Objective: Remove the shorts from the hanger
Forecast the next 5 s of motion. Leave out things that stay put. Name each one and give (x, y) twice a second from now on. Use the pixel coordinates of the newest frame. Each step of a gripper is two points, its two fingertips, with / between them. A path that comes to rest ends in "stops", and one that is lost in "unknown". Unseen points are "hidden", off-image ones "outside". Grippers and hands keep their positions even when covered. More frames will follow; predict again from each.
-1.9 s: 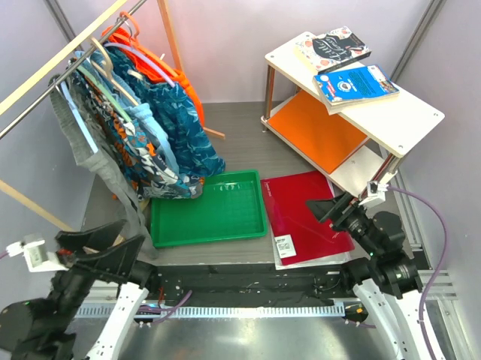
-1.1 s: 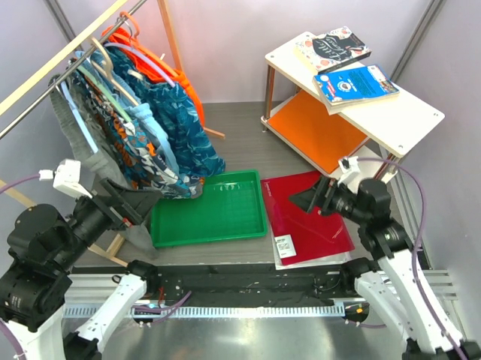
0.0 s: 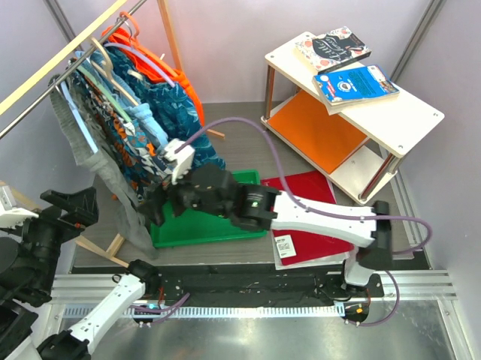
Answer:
grey shorts: (104, 159) (105, 163) (99, 162) (95, 161) (90, 163) (89, 165) (92, 166) (100, 171) (121, 190) (154, 209) (158, 211)
light blue wavy hanger: (77, 116) (78, 116) (69, 113) (68, 110) (62, 114) (62, 117) (67, 117) (75, 127) (97, 148) (134, 169) (143, 177)
robot's left gripper: (64, 199)/(93, 184) (38, 221)/(56, 209) (51, 213)/(71, 203) (65, 203)/(88, 194) (71, 196)/(94, 188) (81, 192)/(104, 186) (99, 192)/(122, 185) (96, 193)/(115, 185) (94, 185)/(115, 179) (121, 155)/(139, 149) (140, 138)/(150, 136)
robot's right gripper: (139, 207)/(162, 185) (114, 191)/(134, 177) (113, 171)/(117, 169) (111, 166)/(114, 164) (109, 172)/(112, 170) (111, 174)/(113, 172) (114, 165)/(117, 163) (125, 171)/(127, 169) (159, 190)/(162, 188) (194, 195)/(195, 192) (201, 201)/(202, 198)

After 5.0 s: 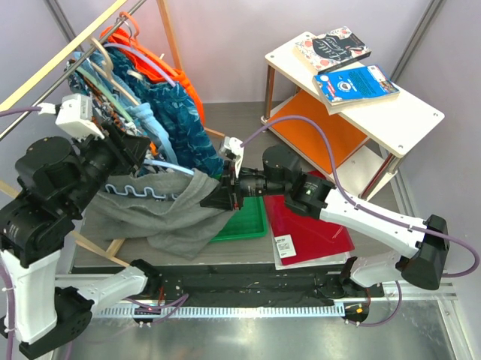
grey shorts: (158, 211) (159, 210) (162, 210) (178, 198) (189, 195) (188, 196) (183, 198) (179, 201) (179, 204) stops
light blue wavy hanger: (143, 177) (144, 176) (146, 174) (145, 166) (149, 167) (148, 169) (150, 173) (153, 178) (158, 180) (171, 180) (175, 171)
robot's left gripper: (140, 138)/(150, 136) (142, 142)/(153, 141) (151, 143)/(151, 143) (126, 134)/(126, 134) (140, 142)/(140, 142) (139, 145)/(139, 145) (141, 148)/(141, 148) (146, 155)/(146, 155) (154, 157)/(154, 157) (159, 165)/(159, 165) (145, 169)/(145, 169)
robot's right gripper: (201, 201)/(202, 198) (203, 202)/(203, 199) (204, 199)/(205, 196) (217, 180)/(236, 167) (215, 152)/(238, 146) (187, 161)/(212, 152) (190, 159)/(212, 152) (198, 156)/(213, 150) (205, 147)/(208, 146) (231, 144)/(231, 144) (247, 150)/(247, 150)

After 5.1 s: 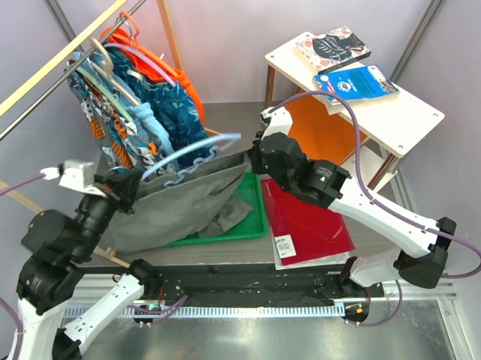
grey shorts: (179, 207) (184, 211) (186, 223) (197, 194) (207, 169) (228, 166) (194, 185) (207, 199) (208, 207) (210, 208) (213, 208)
light blue wavy hanger: (176, 169) (166, 143) (158, 128) (111, 140) (118, 154) (123, 157) (120, 160) (123, 163) (132, 165) (146, 171) (150, 178)
robot's left gripper: (139, 167)/(139, 167) (126, 156)/(126, 156) (132, 134)/(132, 134) (60, 163)/(60, 163) (77, 166)/(77, 166) (84, 166)/(84, 166) (80, 169)/(80, 169) (83, 169)/(83, 169) (93, 168)/(93, 168) (113, 164)/(113, 164) (120, 166)/(120, 166)
robot's right gripper: (253, 150)/(253, 150) (251, 164)/(251, 164) (205, 184)/(205, 184) (213, 116)/(213, 116) (200, 85)/(200, 85) (220, 83)/(220, 83) (154, 144)/(154, 144) (223, 158)/(223, 158) (223, 203)/(223, 203) (229, 216)/(235, 214) (207, 222)/(221, 216)

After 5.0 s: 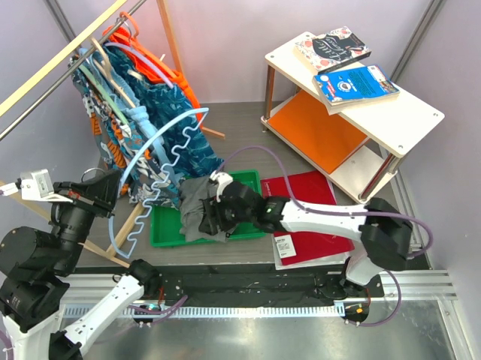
light blue wavy hanger: (150, 178) (157, 185) (171, 197) (185, 214) (190, 221) (191, 221) (196, 215) (184, 203) (139, 168) (114, 153) (98, 138)
robot's left gripper: (120, 167)/(120, 167) (124, 170)/(124, 170) (143, 173)/(143, 173) (164, 193)/(164, 193) (176, 197)/(176, 197) (184, 192)/(184, 192) (153, 179)/(171, 193) (111, 194)/(130, 207) (99, 209)/(120, 218) (90, 215)/(112, 223) (87, 217)/(111, 225)
robot's right gripper: (202, 226)/(214, 220) (211, 226)/(222, 223) (242, 193)/(259, 182) (269, 207)/(282, 185) (256, 216)/(258, 202) (254, 215)/(255, 213) (255, 211)/(255, 209) (247, 207)/(247, 205) (189, 179)/(191, 177) (162, 168)/(164, 166) (155, 161)/(157, 159)

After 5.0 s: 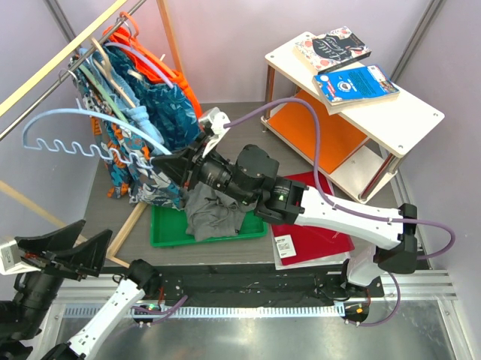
light blue wavy hanger: (96, 137) (78, 154) (62, 180) (60, 184) (67, 178) (68, 175) (67, 174) (64, 168) stops
robot's left gripper: (86, 218)/(110, 225) (82, 219)/(106, 227) (81, 219)/(106, 227) (75, 221)/(98, 232) (78, 219)/(100, 230) (79, 219)/(101, 230) (71, 222)/(93, 234) (67, 225)/(89, 238) stops
robot's right gripper: (153, 160)/(156, 158) (135, 173)/(137, 170) (126, 189)/(127, 186) (120, 214)/(128, 194) (158, 207)/(172, 183) (160, 152)/(169, 146) (140, 151)/(149, 145) (135, 141)/(141, 137) (134, 135)/(137, 133) (134, 144)/(137, 142) (134, 143)/(136, 140)

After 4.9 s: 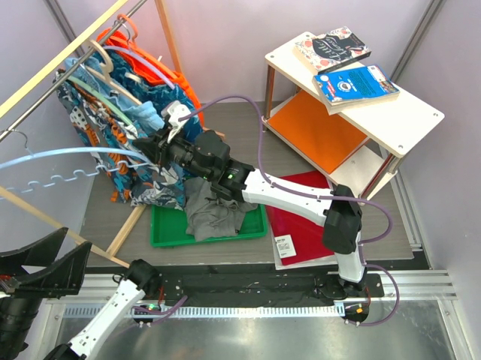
orange, teal and white patterned shorts: (124, 148) (124, 148) (123, 147) (119, 144) (117, 141) (118, 141) (137, 158) (164, 180) (167, 188) (170, 194) (174, 196)
pale green hanger: (100, 101) (100, 101) (99, 98) (95, 93) (97, 96) (103, 97) (138, 119) (162, 148) (163, 153) (164, 155) (164, 159)
robot's left gripper: (68, 225)/(88, 237) (74, 223)/(95, 234) (75, 222)/(95, 234) (69, 225)/(88, 237) (66, 226)/(86, 238) (69, 226)/(88, 238) (86, 206)/(104, 226) (124, 150)/(149, 160) (141, 129)/(169, 139) (155, 125)/(179, 134) (175, 127)/(175, 128)
robot's right gripper: (134, 142)/(136, 140) (133, 149)/(140, 142) (125, 146)/(137, 136) (125, 141)/(127, 138) (120, 147)/(123, 144) (135, 149)/(138, 147) (172, 167)/(174, 165) (197, 188)/(199, 186) (198, 193)/(200, 190) stops

